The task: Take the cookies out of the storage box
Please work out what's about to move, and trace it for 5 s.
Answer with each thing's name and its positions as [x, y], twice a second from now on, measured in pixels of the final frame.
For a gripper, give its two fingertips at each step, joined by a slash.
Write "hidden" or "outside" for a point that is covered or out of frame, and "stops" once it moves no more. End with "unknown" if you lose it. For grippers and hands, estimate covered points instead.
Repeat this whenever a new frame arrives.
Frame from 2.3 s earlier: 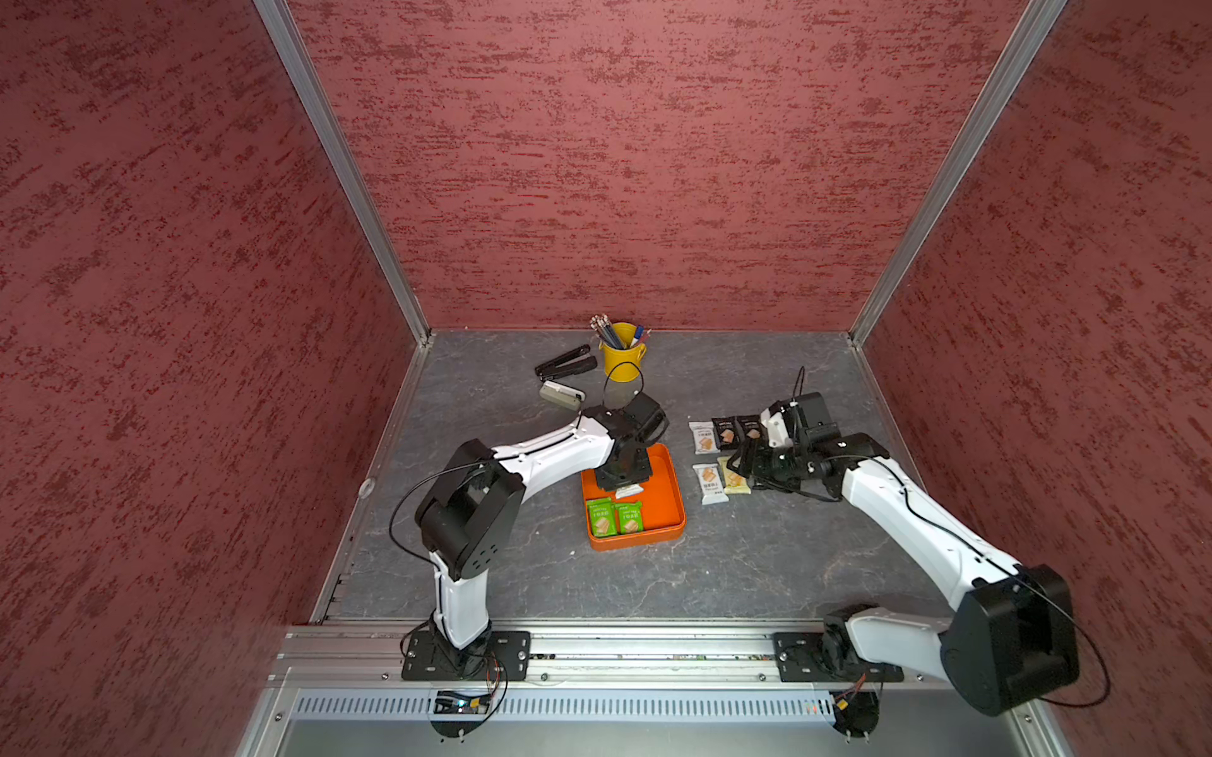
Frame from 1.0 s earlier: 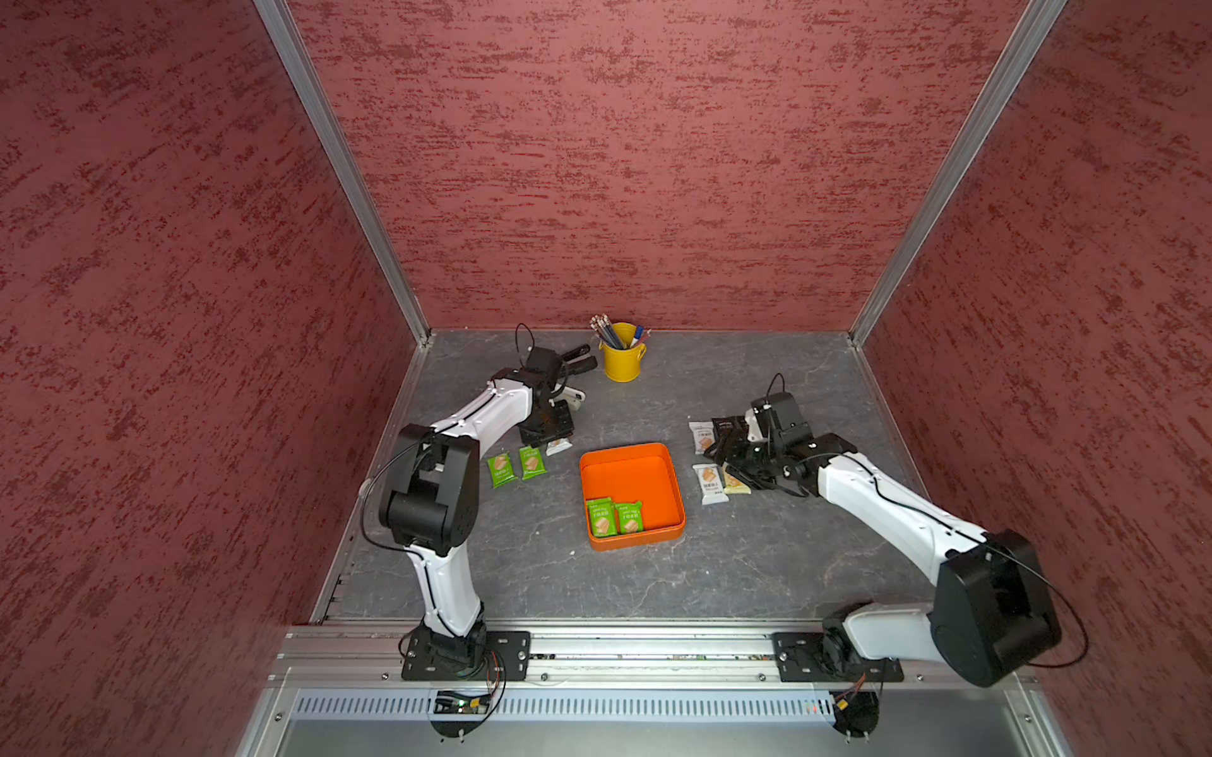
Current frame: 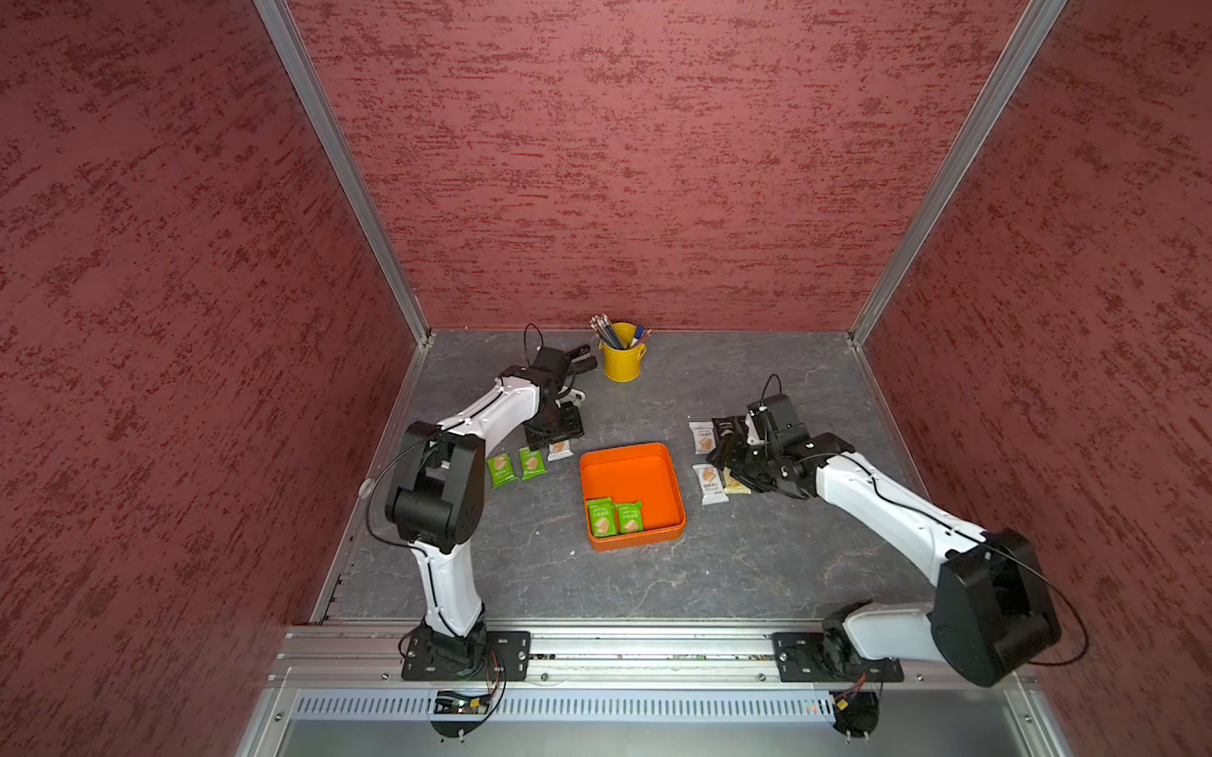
green cookie packet: [600, 517] [600, 517] [601, 518] [604, 520] [609, 520] [614, 519] [614, 519] [614, 520] [615, 521] [616, 515] [599, 490]
robot's left gripper: [549, 445]/[578, 436] [590, 473]/[622, 464] [597, 523]/[632, 516] [593, 527]/[627, 521] [605, 520]/[639, 515] [602, 507]/[637, 501] [607, 510]/[638, 505] [600, 518]/[632, 515] [608, 517]/[627, 515] [611, 509]/[630, 506] [585, 476]/[604, 469]
robot's right gripper: [706, 459]/[730, 473] [701, 464]/[725, 474] [705, 473]/[729, 482] [712, 475]/[736, 484] [717, 481]/[743, 489] [718, 482]/[744, 490] [714, 474]/[740, 483] stops

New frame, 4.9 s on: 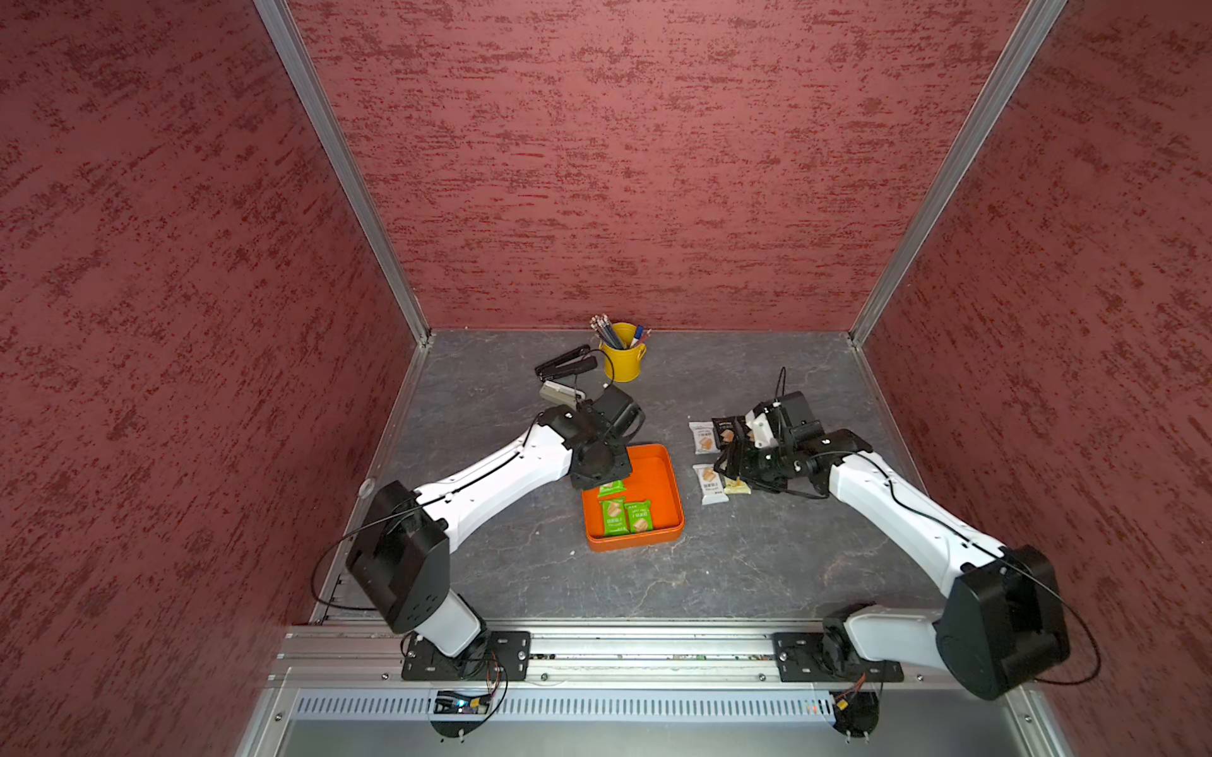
green cookie packet: [612, 486] [548, 505] [517, 522] stops
robot's left gripper: [599, 476]/[619, 470] [525, 499]/[544, 490] [505, 516]/[523, 507] [499, 522]/[528, 507] [518, 506]/[550, 488] [580, 498]/[613, 487] [599, 510]/[628, 507] stops

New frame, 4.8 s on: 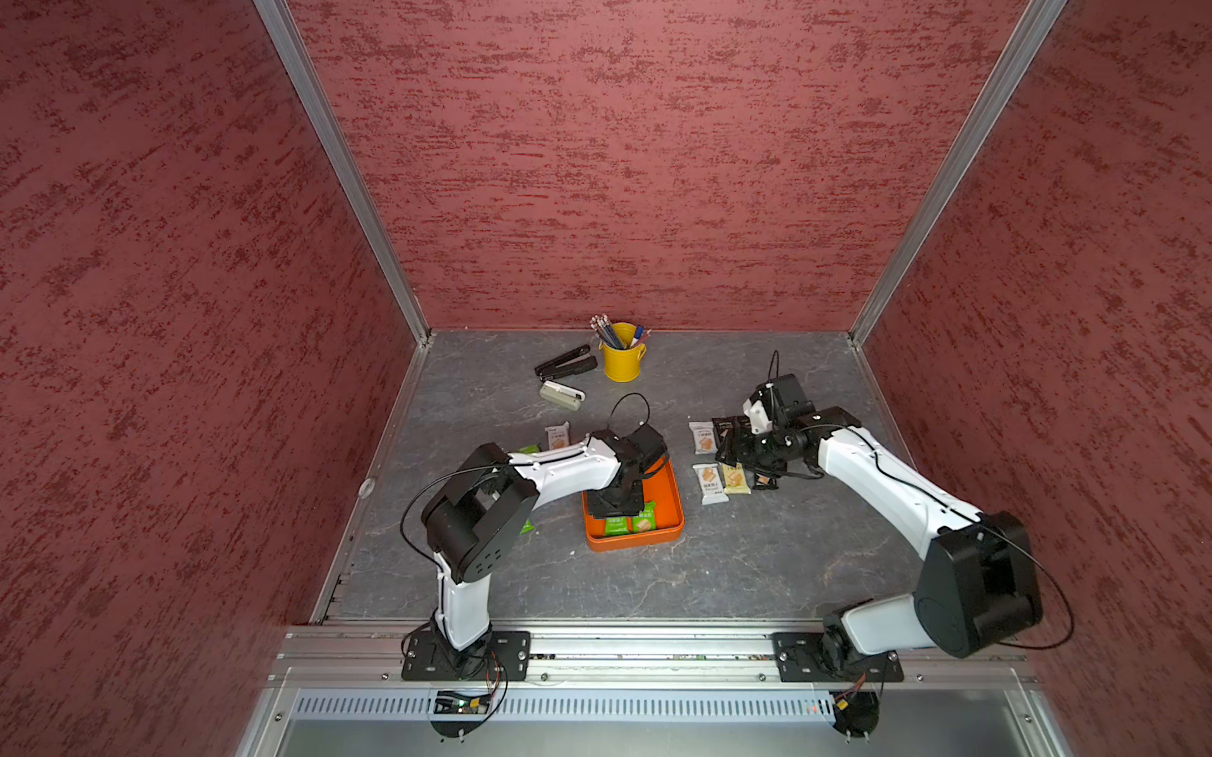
green cookie packet: [617, 520] [618, 508] [619, 496] [597, 489] [556, 497] [548, 511] stops
robot's left gripper: [606, 513]/[625, 512] [605, 508]/[623, 507] [611, 486]/[628, 483] [583, 471]/[601, 465] [536, 488]/[554, 481] [537, 505]/[554, 499] [537, 507]/[560, 499] [537, 497]/[571, 482] [591, 498]/[627, 486] [623, 510]/[659, 503] [631, 524]/[668, 520]

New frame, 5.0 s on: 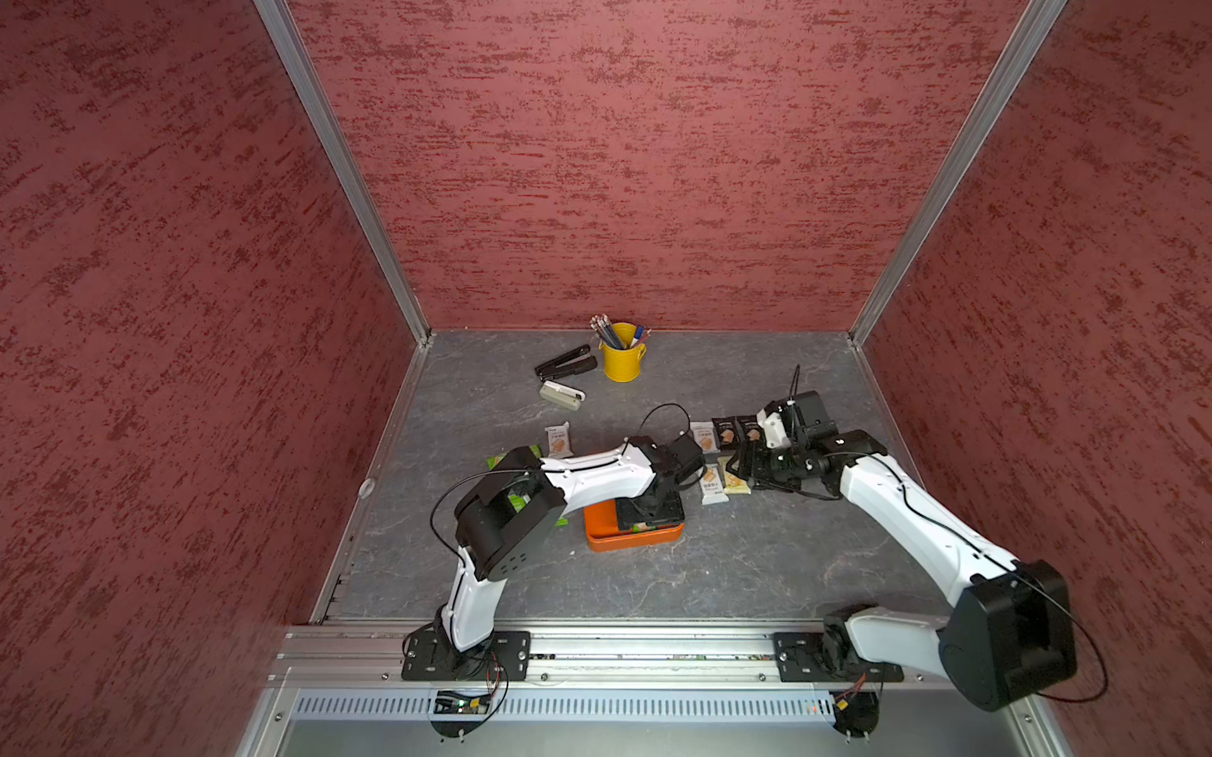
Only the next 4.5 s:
green cookie packet: [642, 517] [642, 517] [644, 518] [629, 498] [597, 464] [523, 477] [484, 497] [477, 506] stops
robot's left gripper: [631, 524]/[668, 520] [634, 522]/[660, 520] [634, 514]/[653, 511] [619, 492]/[638, 489] [586, 454]/[604, 448] [509, 464]/[528, 455] [466, 501]/[483, 488] [463, 508]/[482, 493] [457, 484]/[486, 465] [476, 436]/[510, 430]
robot's right gripper: [727, 468]/[754, 476] [729, 469]/[756, 477] [729, 471]/[757, 479] [730, 466]/[757, 475] [721, 458]/[746, 468] [694, 430]/[719, 439] [684, 418]/[708, 427] [686, 420]/[711, 429] [711, 426]/[738, 430] [769, 423]/[798, 424]

